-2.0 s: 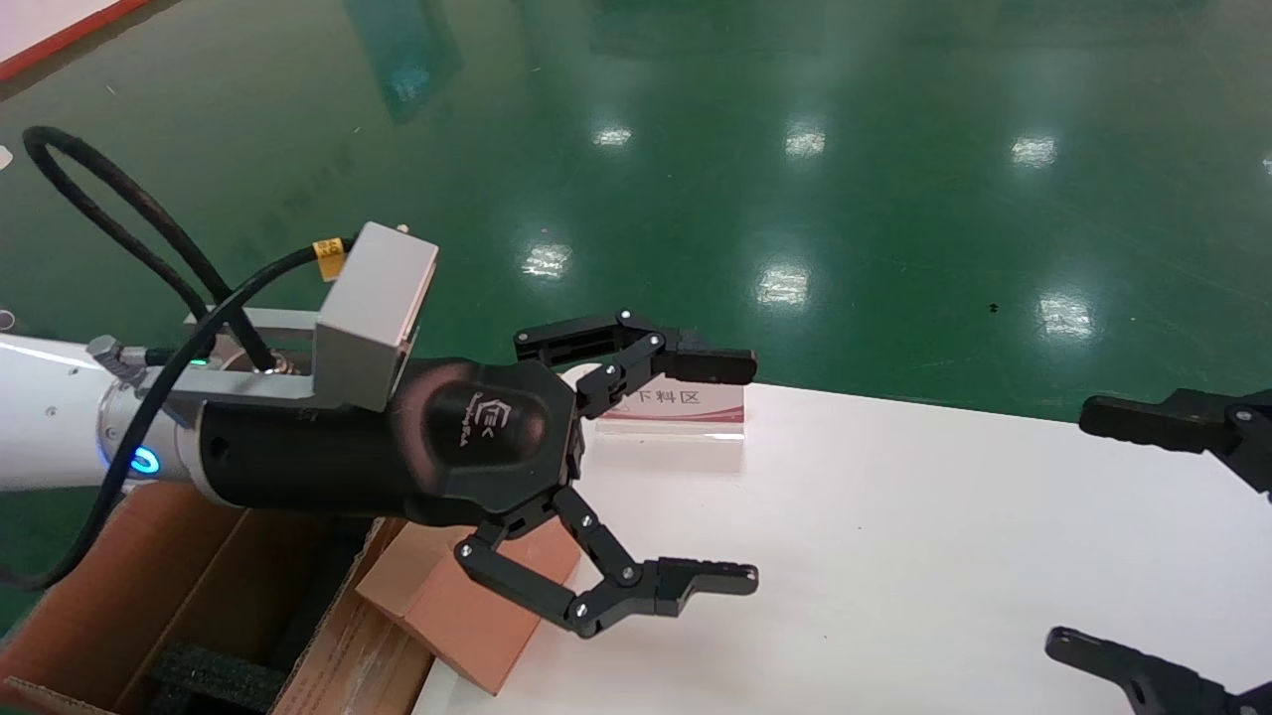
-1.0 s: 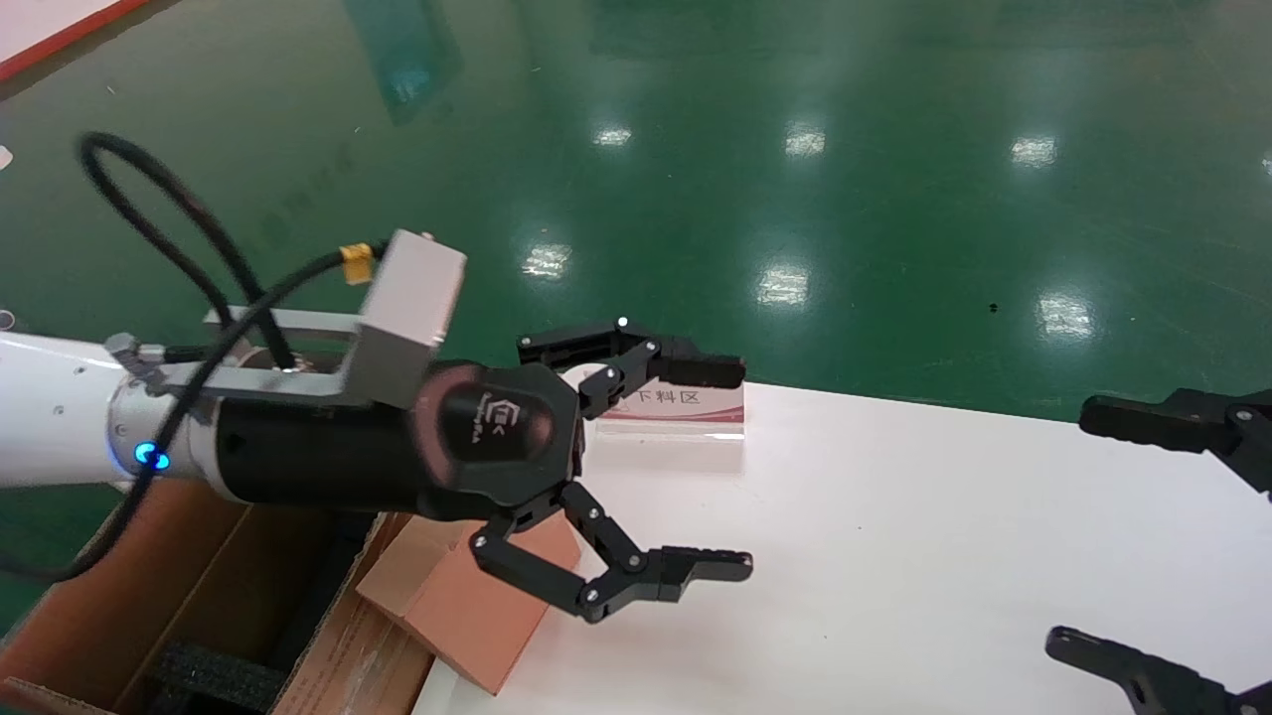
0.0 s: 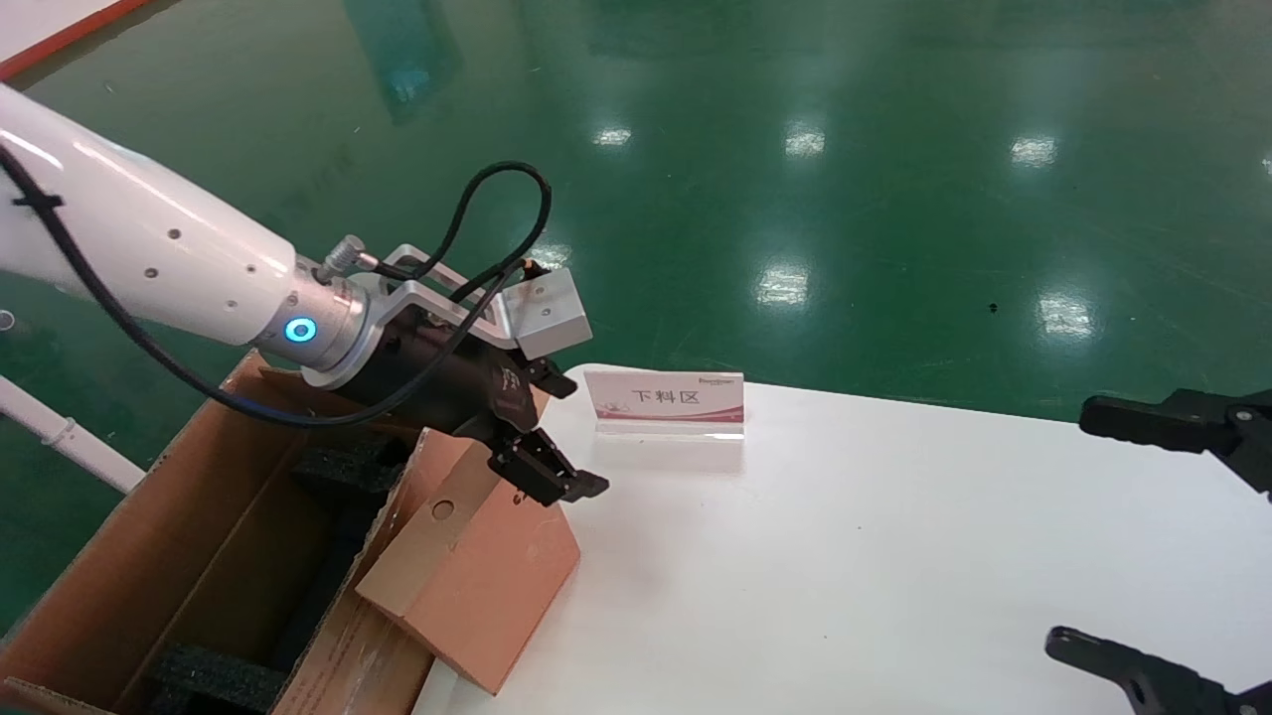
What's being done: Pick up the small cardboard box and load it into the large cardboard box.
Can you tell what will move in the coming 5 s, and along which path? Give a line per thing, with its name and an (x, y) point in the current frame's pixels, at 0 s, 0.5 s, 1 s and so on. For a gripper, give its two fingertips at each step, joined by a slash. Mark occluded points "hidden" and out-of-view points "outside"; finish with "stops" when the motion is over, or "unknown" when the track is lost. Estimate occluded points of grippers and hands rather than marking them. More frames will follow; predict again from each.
small cardboard box: (471, 560) (471, 560) (471, 560) (467, 557) (462, 553) (459, 548) (455, 542) (498, 448) (441, 213) (215, 246) (140, 422)
robot's left gripper: (612, 490)/(598, 403) (568, 482)/(545, 405) (529, 509)/(502, 435) (503, 517)/(476, 443) (503, 515)/(476, 441) (505, 514)/(479, 446) (505, 504)/(488, 459) (554, 426)/(541, 396) (484, 173)/(466, 140) (283, 212)/(260, 178) (208, 366)/(185, 340)

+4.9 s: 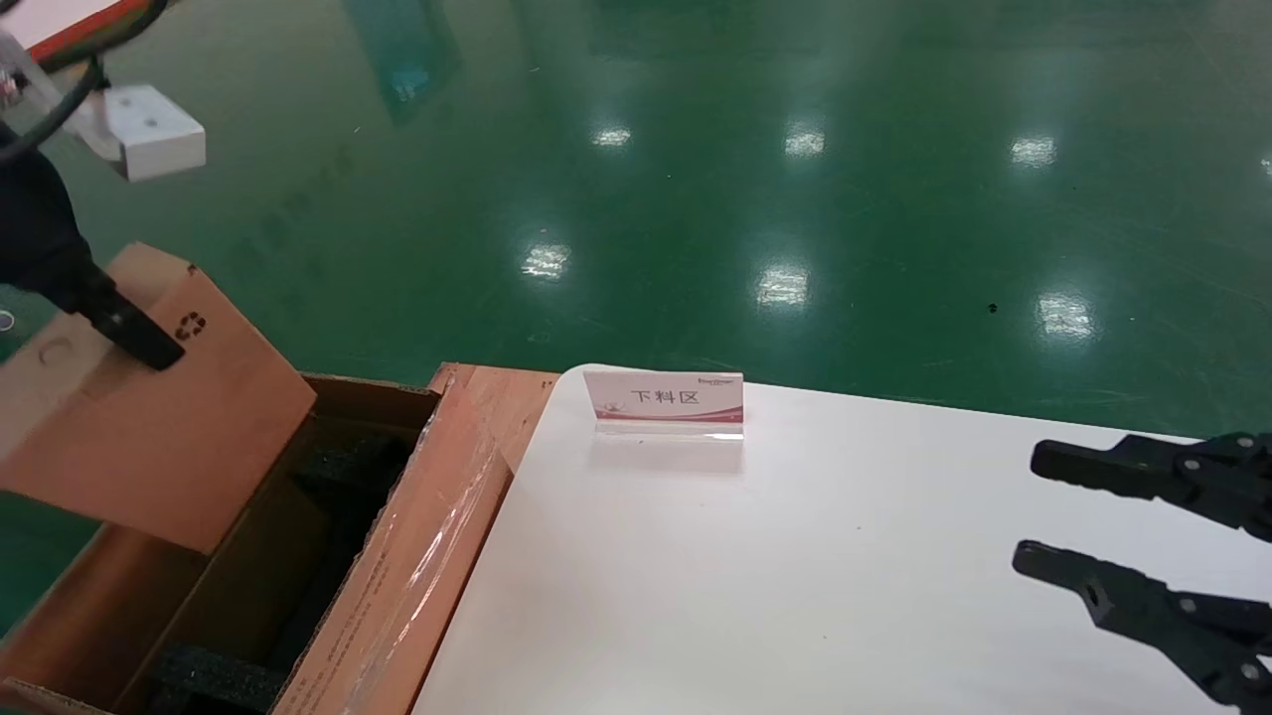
small cardboard box: (143, 403) (125, 496) (139, 530) (136, 544) (141, 518) (149, 505) (156, 498) (163, 516) (174, 532) (202, 540) (229, 548)
robot's left gripper: (211, 343)/(187, 315) (196, 431)/(173, 409) (199, 471)/(177, 451) (197, 489)/(176, 470) (200, 467)/(179, 448) (205, 451)/(185, 432) (210, 453)/(190, 434) (214, 467)/(196, 449) (211, 483)/(192, 465) (210, 489)/(189, 469) (214, 492)/(181, 459)

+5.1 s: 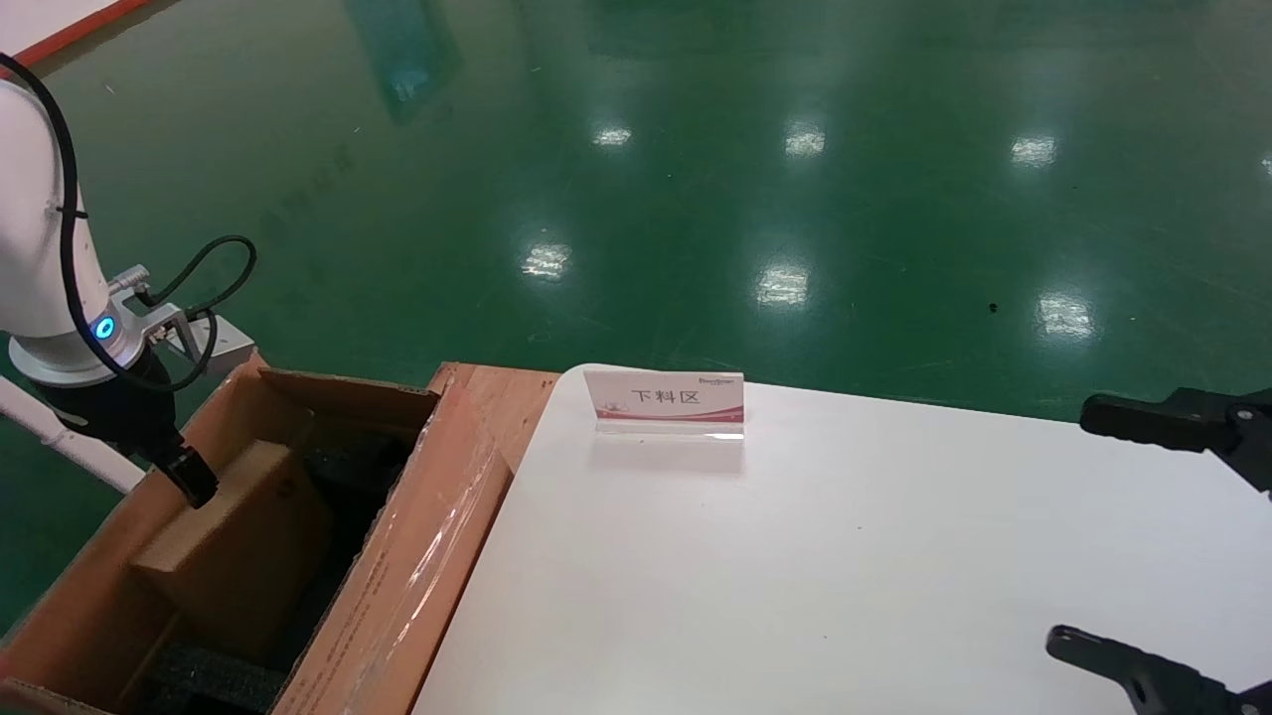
small cardboard box: (235, 550) (255, 572) (276, 593) (288, 606) stops
robot's left gripper: (218, 490)/(180, 454) (291, 438)/(246, 389) (416, 374)/(369, 323) (526, 411)/(488, 354) (663, 491)/(636, 415) (769, 556)/(751, 445) (792, 590)/(791, 422) (765, 592)/(770, 399) stops

